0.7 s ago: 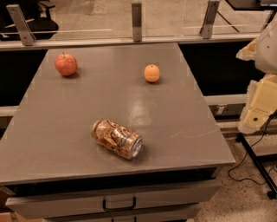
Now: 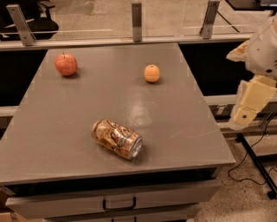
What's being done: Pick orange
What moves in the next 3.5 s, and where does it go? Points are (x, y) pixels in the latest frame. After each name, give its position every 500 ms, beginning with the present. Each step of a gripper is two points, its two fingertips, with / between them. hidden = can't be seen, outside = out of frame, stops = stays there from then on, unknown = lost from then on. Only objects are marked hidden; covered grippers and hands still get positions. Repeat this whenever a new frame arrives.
robot gripper: (235, 127)/(228, 57) (205, 112)/(202, 53) (195, 107)/(192, 52) (180, 101)/(183, 50) (164, 95)/(173, 50) (152, 89)/(163, 53) (150, 84)/(156, 59) (147, 79)/(150, 65)

